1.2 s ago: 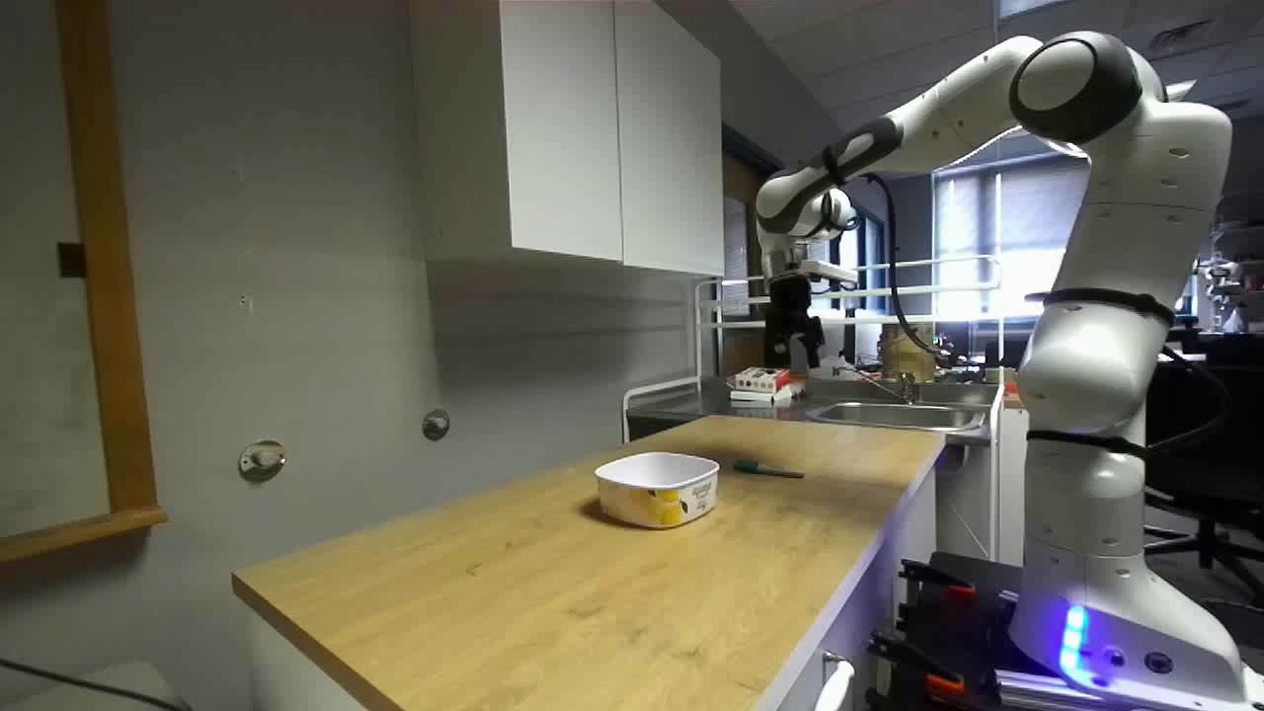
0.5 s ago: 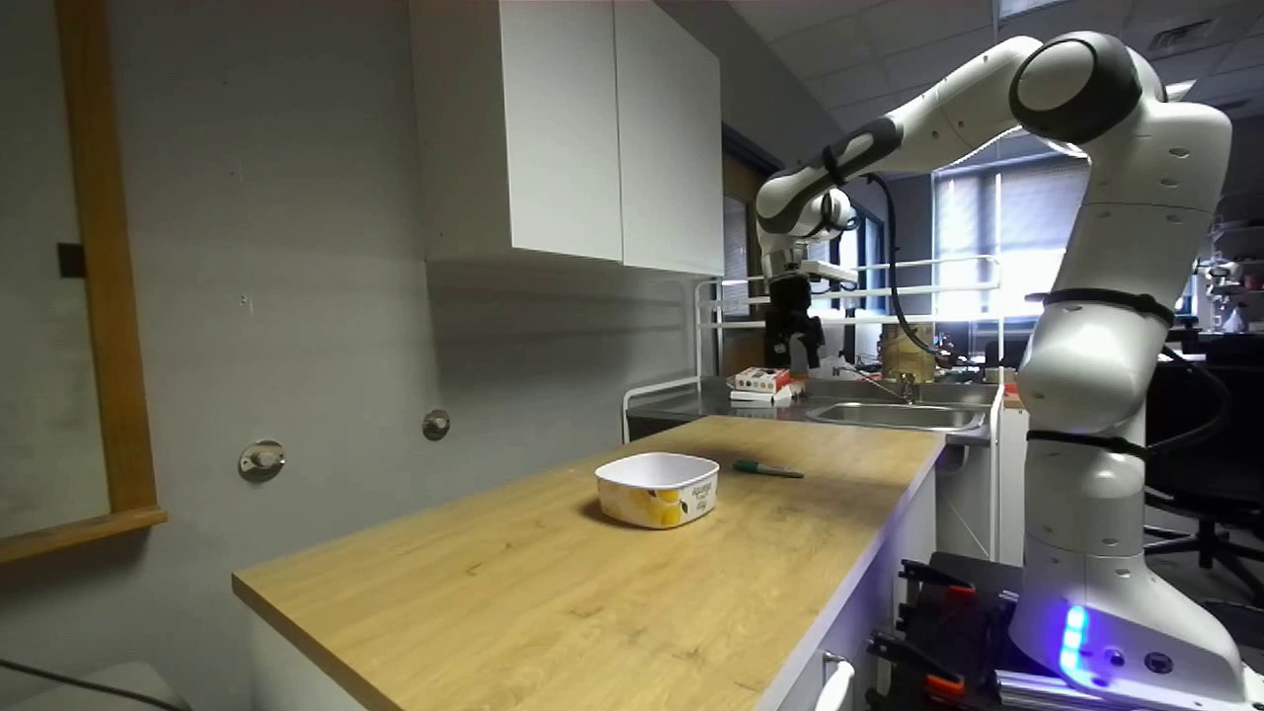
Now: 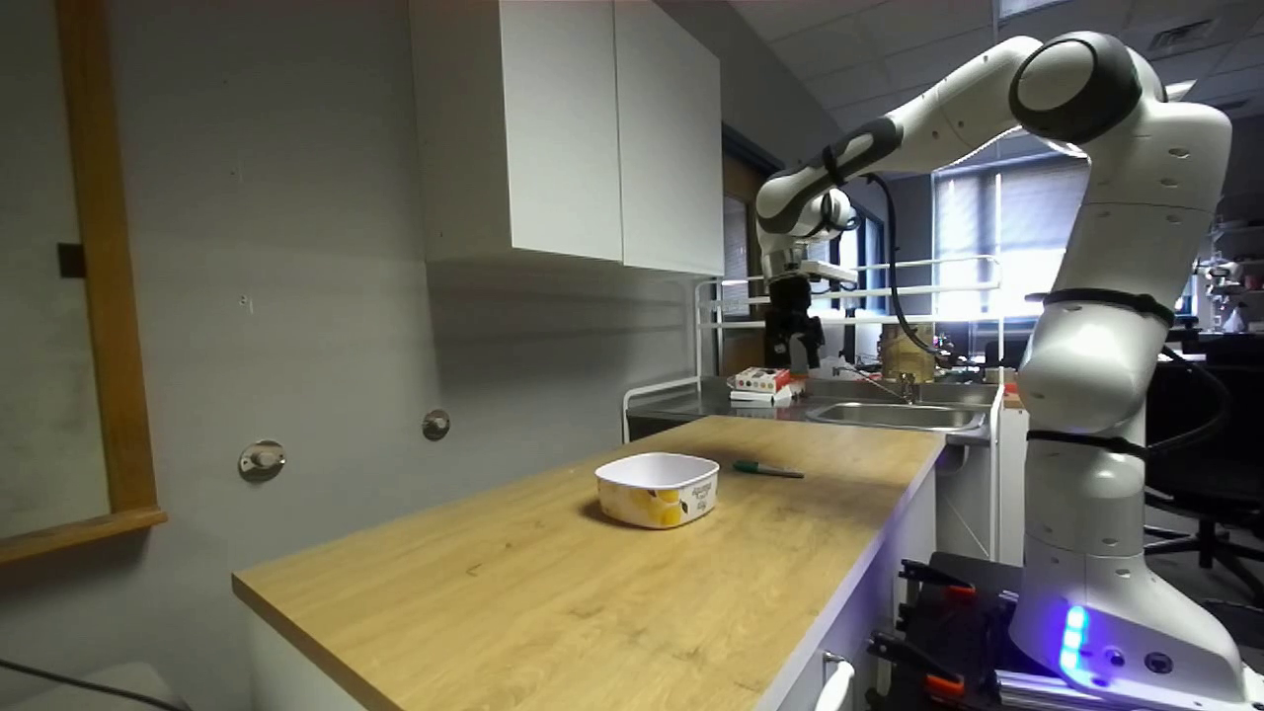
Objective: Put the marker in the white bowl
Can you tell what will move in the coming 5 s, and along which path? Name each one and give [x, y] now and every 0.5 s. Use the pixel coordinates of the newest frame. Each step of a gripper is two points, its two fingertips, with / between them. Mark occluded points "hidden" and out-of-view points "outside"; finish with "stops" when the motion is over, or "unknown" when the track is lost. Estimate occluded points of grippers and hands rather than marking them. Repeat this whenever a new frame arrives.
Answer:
gripper: [814, 367]/[787, 365] [809, 378]/[784, 380] [809, 409]/[790, 419] [818, 450]/[803, 464] [804, 472]/[792, 487] [794, 463]/[781, 478] [783, 451]/[768, 463] [784, 466]/[769, 478] [777, 468]/[768, 475] stops

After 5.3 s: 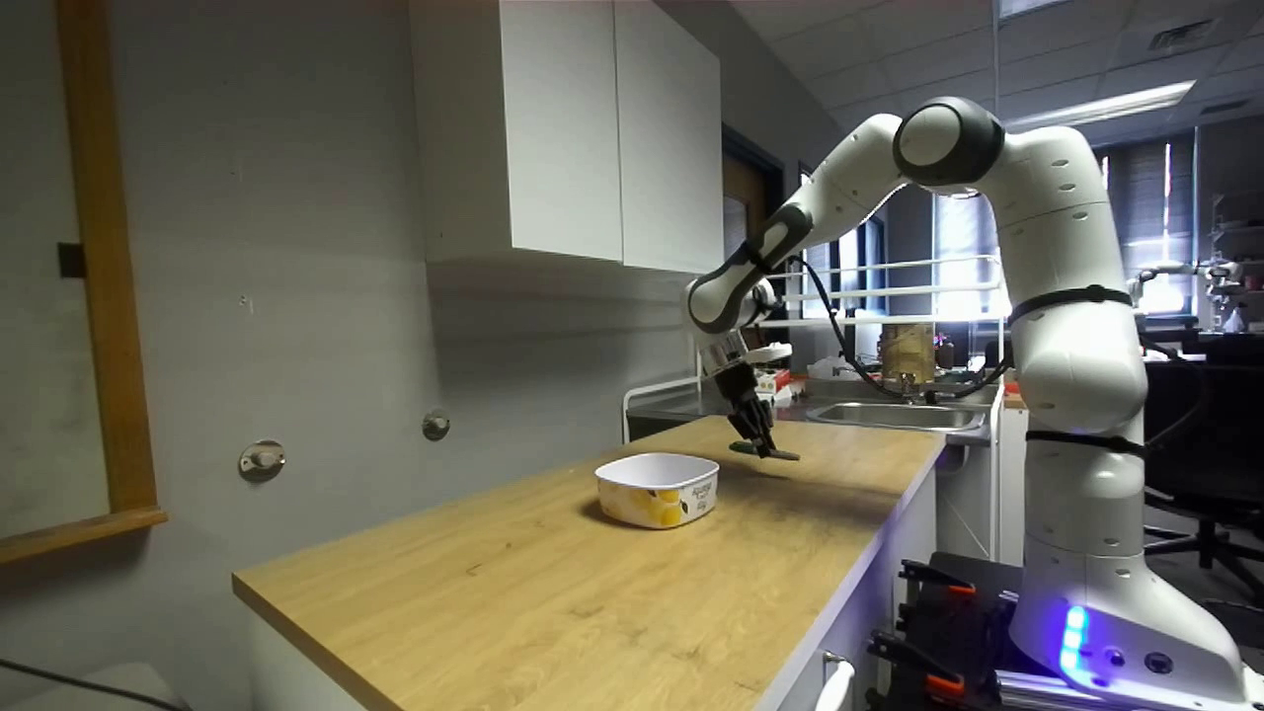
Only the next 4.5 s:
green-capped marker: [762, 450] [753, 437] [743, 427] [729, 440] [710, 439] [691, 431] [688, 442] [695, 468] hidden hidden
gripper: [771, 452]/[767, 455] [769, 429]/[764, 432] [750, 427]/[746, 431] [738, 441]/[734, 447] [719, 437]/[716, 444] [698, 426]/[695, 434] [698, 438]/[694, 445] [709, 448]/[702, 461] [710, 435]/[696, 461] [705, 426]/[690, 450]

